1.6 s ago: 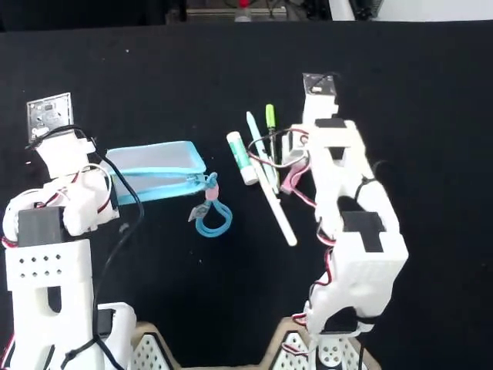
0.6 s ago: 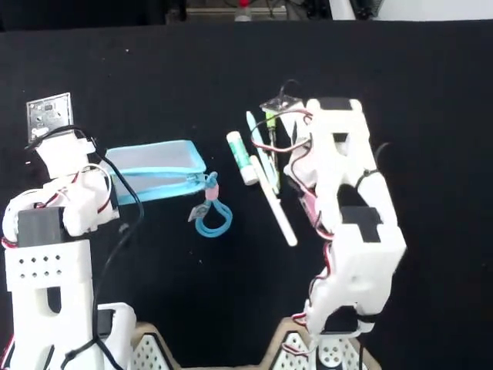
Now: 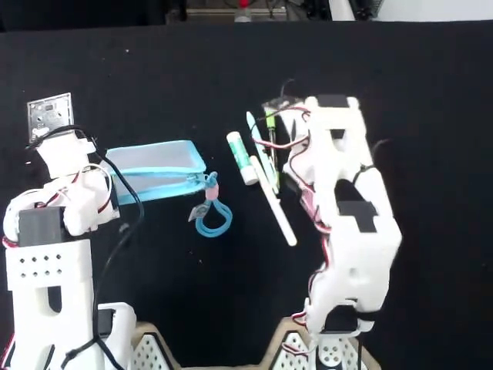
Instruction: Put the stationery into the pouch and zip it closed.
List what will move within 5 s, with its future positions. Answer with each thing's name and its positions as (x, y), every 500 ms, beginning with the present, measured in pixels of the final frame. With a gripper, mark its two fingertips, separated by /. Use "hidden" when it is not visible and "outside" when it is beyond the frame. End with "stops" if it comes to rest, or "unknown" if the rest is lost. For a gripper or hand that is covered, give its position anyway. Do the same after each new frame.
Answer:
pink eraser: (310, 203) (271, 189) (215, 179) (165, 177) (160, 173) (160, 174) hidden hidden hidden hidden hidden
right gripper: (301, 200)/(317, 193) (258, 192)/(277, 176) (200, 186)/(219, 165) (153, 182)/(168, 162) (148, 178)/(163, 160) (149, 180)/(163, 161) (173, 175)/(191, 149) (214, 174)/(236, 155) (257, 176)/(283, 167) (248, 172)/(272, 165) (233, 171)/(255, 162)

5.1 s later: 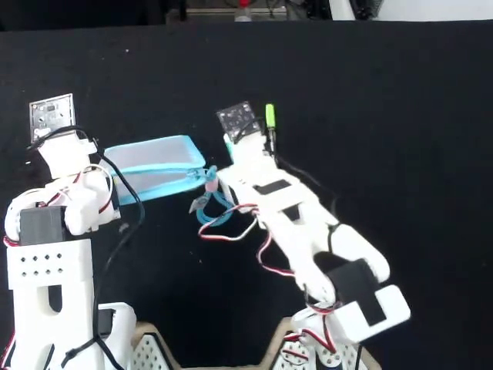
green and white glue stick: (238, 160) (237, 158) (237, 157) (238, 158) (239, 158) (240, 157) (245, 158) (287, 170) (345, 193) (350, 214) (351, 219)
right gripper: (230, 170)/(252, 161) (230, 168)/(249, 160) (230, 166)/(248, 160) (231, 165)/(249, 160) (231, 165)/(249, 161) (232, 165)/(250, 161) (237, 167)/(255, 162) (279, 179)/(298, 174) (337, 199)/(356, 193) (340, 211)/(359, 204) (340, 214)/(358, 207)

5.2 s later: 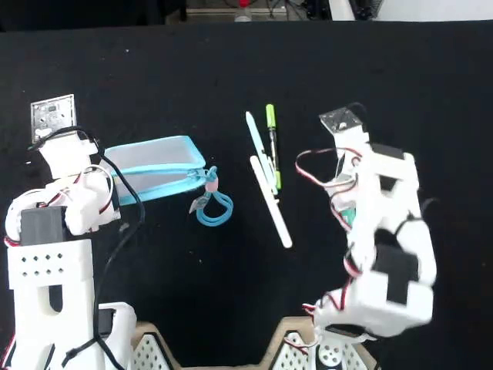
green and white glue stick: (350, 217) (390, 215) (398, 219) (399, 225) (399, 229) hidden hidden (391, 224) (391, 224) hidden hidden
right gripper: (340, 213)/(357, 205) (381, 211)/(399, 207) (389, 215)/(408, 212) (390, 220)/(410, 217) (391, 224)/(411, 221) (392, 223)/(415, 220) (396, 224)/(418, 222) (381, 220)/(402, 215) stops

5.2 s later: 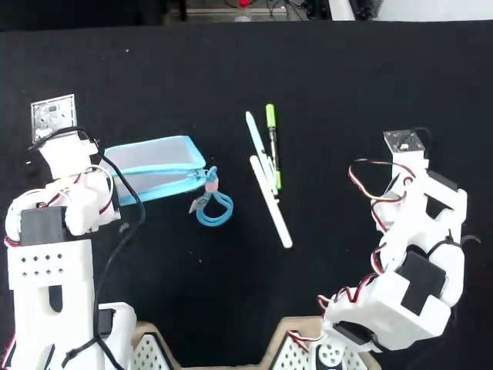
green and white glue stick: hidden hidden (387, 234) hidden (289, 167) (176, 174) (163, 177) (158, 169) (163, 173) (173, 185) (178, 195)
right gripper: (384, 222)/(402, 219) (384, 221)/(402, 218) (380, 223)/(398, 220) (370, 208)/(390, 201) (269, 160)/(296, 142) (156, 173)/(176, 148) (146, 180)/(164, 157) (141, 169)/(159, 149) (147, 173)/(165, 154) (160, 187)/(177, 168) (170, 201)/(186, 181)

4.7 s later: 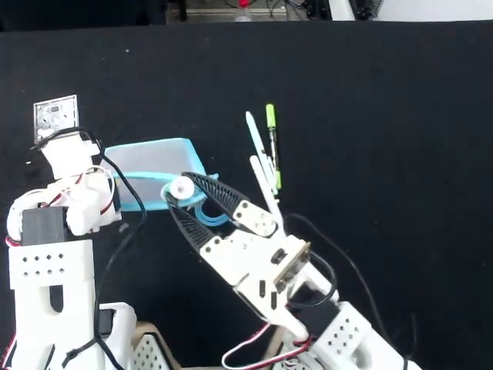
white pen: (271, 202) (271, 202) (271, 202) (271, 202) (271, 202) (271, 202) (271, 202) (269, 202) (266, 203) (263, 203) (324, 193)
right gripper: (166, 193)/(183, 173) (173, 206)/(189, 187) (174, 208)/(190, 189) (168, 200)/(184, 181) (168, 196)/(185, 176) (215, 173)/(234, 158) (261, 173)/(282, 164) (268, 188)/(287, 181) (263, 196)/(278, 191) (258, 205)/(268, 200) (320, 198)/(332, 193)

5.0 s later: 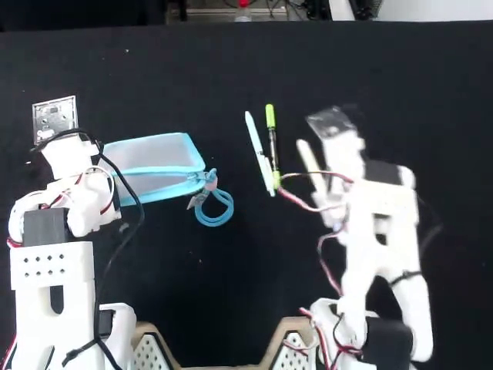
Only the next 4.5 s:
white pen: (324, 193) (378, 227) (382, 237) hidden hidden hidden hidden hidden hidden (271, 200)
right gripper: (320, 198)/(332, 193) (374, 230)/(385, 227) (371, 220)/(386, 215) (364, 209)/(381, 200) (378, 208)/(395, 200) (384, 214)/(397, 206) (384, 214)/(394, 208) (365, 212)/(376, 205) (316, 205)/(329, 195) (268, 198)/(283, 185)

